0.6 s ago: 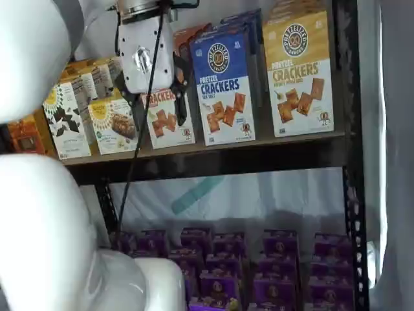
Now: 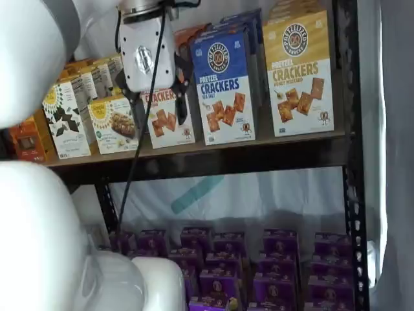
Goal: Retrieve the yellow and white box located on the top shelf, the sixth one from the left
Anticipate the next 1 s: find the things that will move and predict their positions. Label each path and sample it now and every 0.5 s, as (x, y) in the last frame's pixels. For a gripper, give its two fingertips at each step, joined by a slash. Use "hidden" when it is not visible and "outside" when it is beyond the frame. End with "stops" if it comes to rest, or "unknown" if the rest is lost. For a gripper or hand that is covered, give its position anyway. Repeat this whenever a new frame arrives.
gripper: (143, 124)/(180, 122) (176, 113)/(213, 105) (208, 95)/(245, 87)

